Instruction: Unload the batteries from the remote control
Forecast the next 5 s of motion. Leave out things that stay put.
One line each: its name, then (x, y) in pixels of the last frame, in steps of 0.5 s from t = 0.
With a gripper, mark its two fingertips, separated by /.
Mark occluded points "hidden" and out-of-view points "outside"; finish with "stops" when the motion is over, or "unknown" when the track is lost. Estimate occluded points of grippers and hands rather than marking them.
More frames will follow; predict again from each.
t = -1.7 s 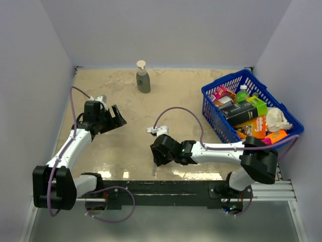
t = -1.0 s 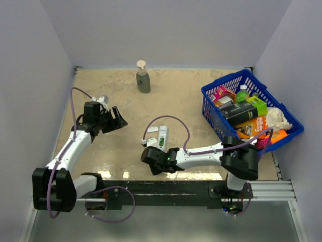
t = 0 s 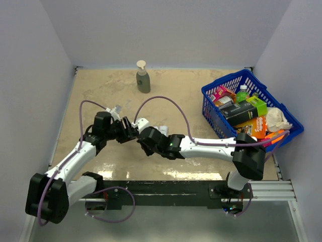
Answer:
thin clear-handled screwdriver: hidden (139, 134) (141, 129) (142, 126) (141, 121) (150, 118) (171, 121) hidden hidden hidden hidden
robot's left gripper: (135, 137)/(141, 134) (138, 132)/(139, 131) (138, 120)/(138, 119) (138, 116)/(138, 116) (137, 117)/(138, 116) (133, 121)/(138, 117) (131, 126)/(139, 122) (130, 133)/(137, 127) (130, 134)/(137, 129) (128, 136)/(136, 131) (129, 138)/(136, 132)
robot's right gripper: (143, 146)/(144, 146) (141, 144)/(147, 139) (146, 132)/(152, 131) (144, 129)/(146, 130) (146, 130)/(146, 130) (161, 117)/(161, 117) (176, 121)/(177, 121) (177, 127)/(178, 126) (173, 133)/(173, 132) (173, 134)/(173, 133) (161, 134)/(161, 132)

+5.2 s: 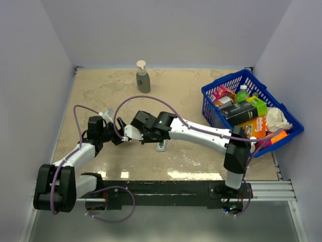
thin clear-handled screwdriver: hidden hidden hidden hidden hidden hidden hidden (164, 121) (162, 119) (159, 113) (153, 117)
robot's left gripper: (129, 138)/(136, 132) (129, 137)/(136, 132) (130, 137)/(136, 132) (129, 137)/(136, 132) (129, 138)/(136, 132) (129, 138)/(136, 133) (126, 134)/(134, 129) (123, 134)/(131, 129) (122, 134)/(130, 129) (129, 124)/(135, 122) (145, 120)/(150, 122)
robot's right gripper: (158, 135)/(158, 134) (172, 130)/(173, 129) (177, 131)/(177, 130) (153, 135)/(154, 133) (161, 129)/(161, 127) (173, 141)/(173, 141) (162, 123)/(166, 120) (157, 118)/(162, 113) (157, 115)/(157, 114) (151, 99)/(152, 99) (147, 107)/(147, 107)

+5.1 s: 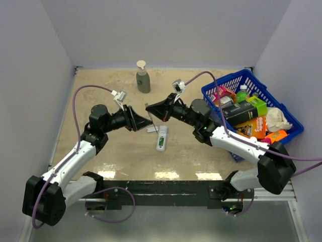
thin clear-handled screwdriver: (152, 118) (154, 118) (155, 118) (153, 118) (149, 116) (148, 116) (149, 118) (149, 118) (149, 118) (155, 119) (172, 125)
robot's left gripper: (147, 120)/(152, 121) (153, 119)/(156, 121) (157, 120)/(158, 122) (157, 121)/(157, 121) (151, 119)/(151, 119) (150, 120)/(150, 120) (151, 121)/(151, 121) (151, 121)/(151, 122) (151, 122)/(151, 122) (147, 122)/(154, 124) (144, 122)/(155, 124)
robot's right gripper: (147, 108)/(147, 107) (150, 107)/(150, 107) (152, 107)/(152, 107) (151, 104)/(155, 102) (147, 98)/(153, 96) (147, 106)/(154, 103) (144, 107)/(149, 105) (145, 104)/(149, 103) (146, 105)/(149, 104) (154, 108)/(155, 108) (176, 111)/(177, 111)

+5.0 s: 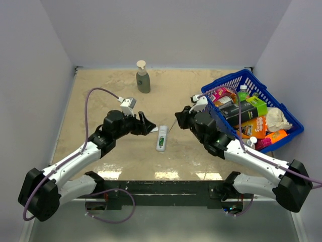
thin clear-handled screwdriver: (173, 125) (171, 127) (168, 131) (167, 131) (167, 133) (167, 133) (166, 133) hidden (168, 135) (167, 136) (165, 136)
robot's left gripper: (144, 123)/(155, 125) (147, 134)/(157, 134) (152, 140)/(159, 140) (152, 140)/(158, 140) (151, 141)/(156, 141) (151, 142)/(156, 141) (151, 142)/(156, 141) (148, 141)/(153, 140) (146, 140)/(150, 139) (150, 144)/(154, 142) (151, 143)/(154, 142)
robot's right gripper: (177, 113)/(178, 113) (175, 117)/(177, 116) (173, 119)/(174, 119) (169, 123)/(170, 123) (168, 125)/(170, 124) (170, 124)/(171, 124) (168, 125)/(169, 125) (160, 129)/(161, 128) (163, 130)/(165, 129) (170, 130)/(171, 130) (159, 127)/(160, 127)

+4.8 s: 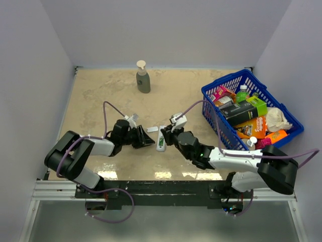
thin clear-handled screwdriver: (164, 136) (167, 136) (169, 136) (165, 135) (163, 135) (167, 136) (171, 138) (172, 139) (170, 138) (167, 137) (166, 136)
robot's right gripper: (162, 130)/(163, 129) (164, 128)/(166, 128) (173, 132)/(174, 132) (162, 130)/(164, 129) (159, 130)/(160, 129) (171, 131)/(172, 131) (175, 134)/(176, 134) (176, 136)/(177, 136) (173, 137)/(174, 136) (168, 132)/(169, 132) (167, 132)/(168, 131)

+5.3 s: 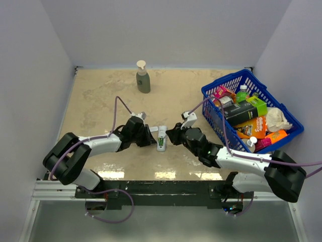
green battery: (159, 142) (159, 142) (159, 142) (160, 142) hidden hidden hidden (107, 141) (93, 141) (96, 137) (106, 132)
green battery: (163, 142) (163, 142) (163, 142) (163, 142) hidden hidden hidden hidden hidden hidden (101, 133)
robot's left gripper: (154, 143)/(156, 142) (145, 138)/(150, 137) (139, 137)/(147, 135) (142, 138)/(150, 136) (142, 138)/(150, 136) (141, 140)/(149, 138) (131, 139)/(139, 137) (91, 134)/(95, 130) (86, 145)/(86, 145) (93, 137)/(93, 137) (102, 134)/(102, 134)
robot's right gripper: (166, 132)/(168, 131) (166, 132)/(168, 131) (166, 132)/(167, 132) (166, 132)/(167, 132) (164, 130)/(165, 130) (160, 126)/(162, 126) (162, 126)/(163, 125) (162, 128)/(163, 128) (165, 126)/(166, 125) stops

